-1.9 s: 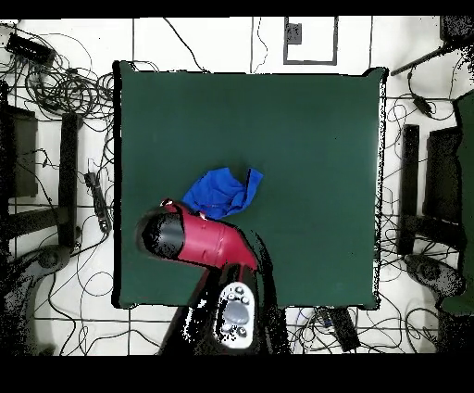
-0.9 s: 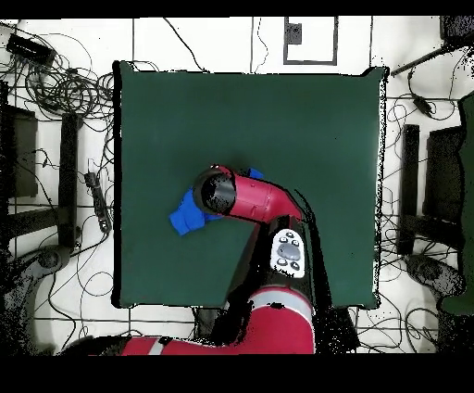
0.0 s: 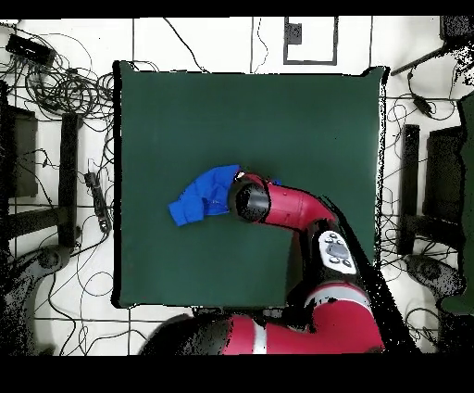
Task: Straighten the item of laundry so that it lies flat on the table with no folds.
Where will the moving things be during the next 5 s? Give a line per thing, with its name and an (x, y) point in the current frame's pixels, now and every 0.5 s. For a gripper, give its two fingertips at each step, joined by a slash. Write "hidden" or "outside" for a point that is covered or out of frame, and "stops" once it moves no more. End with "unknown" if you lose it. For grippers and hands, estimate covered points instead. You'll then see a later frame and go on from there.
gripper: (250, 176)/(263, 181) (262, 199)/(276, 204) (254, 203)/(268, 207) (237, 200)/(252, 203) (231, 196)/(245, 198) (228, 200)/(242, 202) (222, 204)/(236, 206) (221, 209)/(228, 210) (224, 211)/(224, 211) (218, 210)/(230, 211) (219, 208)/(233, 210)

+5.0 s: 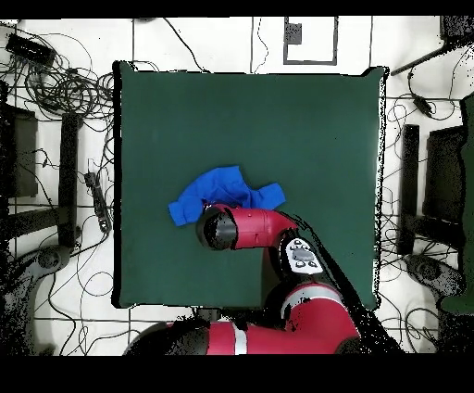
blue cloth garment: (225, 196) (226, 195) (227, 196) (227, 196) (228, 193) (236, 188) (239, 182) (241, 183) (243, 179) (256, 165) (292, 166)
gripper: (219, 207)/(233, 209) (225, 206)/(234, 207) (231, 206)/(231, 206) (231, 206)/(231, 206) (231, 200)/(231, 200) (241, 186)/(241, 186) (247, 182)/(247, 182) (248, 186)/(248, 186) (255, 176)/(255, 176) (278, 164)/(278, 164) (318, 166)/(318, 166)

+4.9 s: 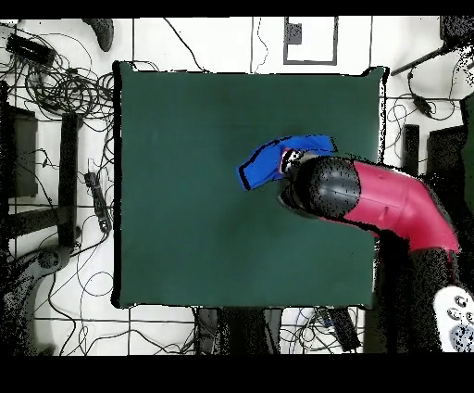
blue cloth garment: (289, 162) (304, 180) (276, 199) (237, 202) (223, 206) (221, 209) (221, 210) (223, 205) (228, 191) (230, 185) (228, 182)
gripper: (307, 163)/(307, 163) (325, 183)/(325, 183) (287, 206)/(287, 206) (237, 208)/(237, 208) (222, 214)/(222, 214) (220, 220)/(220, 220) (221, 216)/(221, 216) (224, 206)/(224, 206) (226, 186)/(234, 188) (225, 178)/(239, 181) (227, 169)/(241, 172)

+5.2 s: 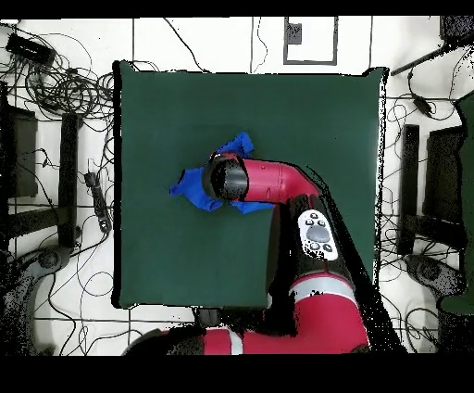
gripper: (228, 157)/(242, 160) (221, 138)/(236, 141) (214, 133)/(228, 136) (214, 135)/(228, 138) (192, 133)/(206, 135) (156, 128)/(171, 131) (168, 121)/(183, 125) (207, 113)/(221, 118) (229, 111)/(244, 117) (244, 125)/(258, 130) (249, 145)/(263, 150)

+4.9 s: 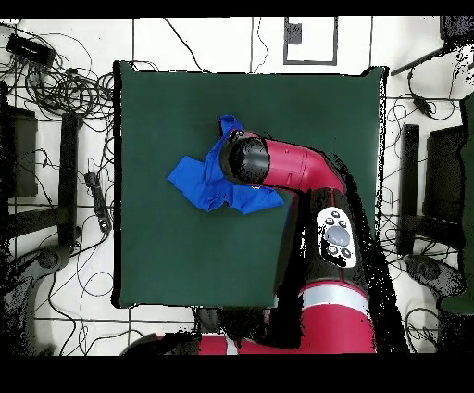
gripper: (249, 137)/(263, 142) (246, 153)/(260, 157) (235, 161)/(249, 164) (222, 165)/(237, 168) (212, 166)/(227, 169) (212, 165)/(227, 168) (208, 169)/(222, 171) stops

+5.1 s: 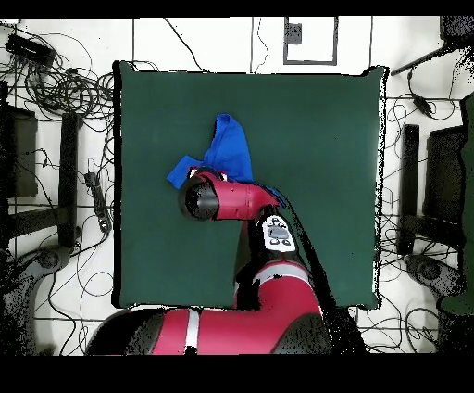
blue cloth garment: (223, 174) (224, 174) (224, 174) (224, 174) (225, 173) (225, 173) (225, 173) (225, 173) (225, 173) (226, 173) (233, 170)
gripper: (206, 169)/(219, 171) (206, 167)/(220, 170) (206, 167)/(220, 170) (207, 167)/(220, 170) (208, 167)/(222, 169) (211, 167)/(224, 169) (211, 167)/(224, 169) (219, 168)/(219, 168) (219, 168)/(219, 168) (231, 168)/(231, 168) (259, 164)/(259, 164)

